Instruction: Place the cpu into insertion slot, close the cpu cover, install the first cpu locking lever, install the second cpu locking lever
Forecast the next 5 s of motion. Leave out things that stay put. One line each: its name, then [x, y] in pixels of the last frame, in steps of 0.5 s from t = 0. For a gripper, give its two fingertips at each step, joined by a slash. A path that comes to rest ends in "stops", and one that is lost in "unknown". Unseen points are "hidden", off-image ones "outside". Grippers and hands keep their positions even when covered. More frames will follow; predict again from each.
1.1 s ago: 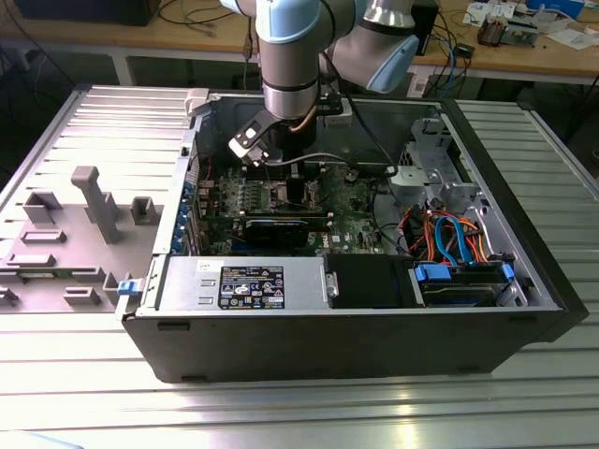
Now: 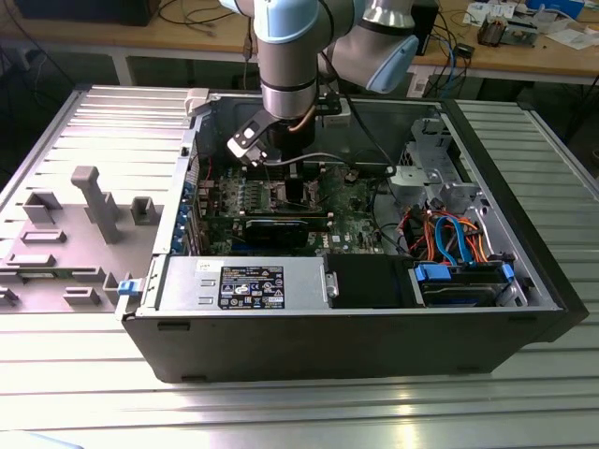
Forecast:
gripper: [294, 205]/[293, 186] [295, 205]/[293, 186] [296, 205]/[295, 185] [297, 203]/[296, 184] [298, 203]/[296, 183] [299, 201]/[297, 181] [299, 200]/[297, 180] [298, 191]/[298, 188] [299, 180]/[299, 180] [300, 176]/[300, 175] [300, 171]/[300, 170]

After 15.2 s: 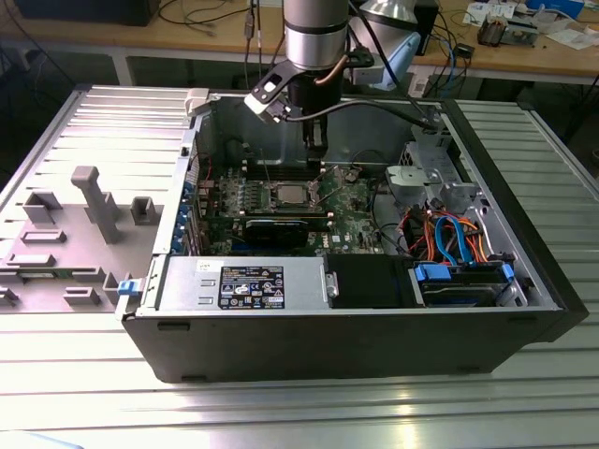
gripper: [314, 169]/[314, 168] [316, 167]/[316, 167] [319, 166]/[319, 166] [323, 166]/[323, 166] [327, 166]/[327, 166] [330, 166]/[330, 166] [333, 166]/[333, 166] [335, 166]/[335, 166] [339, 166]/[339, 166] [343, 168]/[343, 168] [343, 169]/[343, 169]

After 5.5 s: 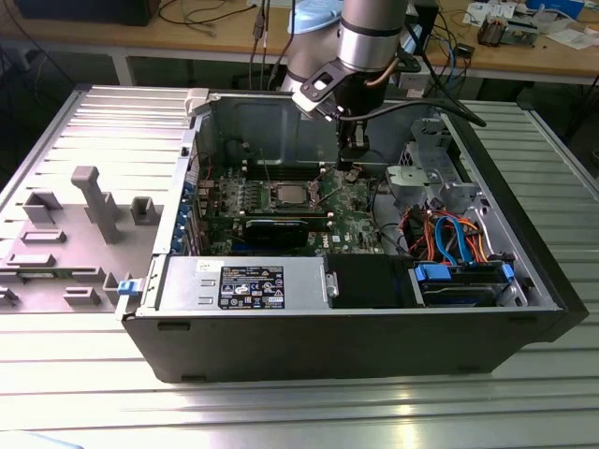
gripper: [343, 169]/[343, 169] [344, 169]/[344, 169] [345, 169]/[345, 169] [347, 170]/[347, 169] [350, 170]/[350, 170] [350, 172]/[350, 172] [353, 173]/[353, 173] [355, 173]/[355, 173] [357, 175]/[357, 174] stops

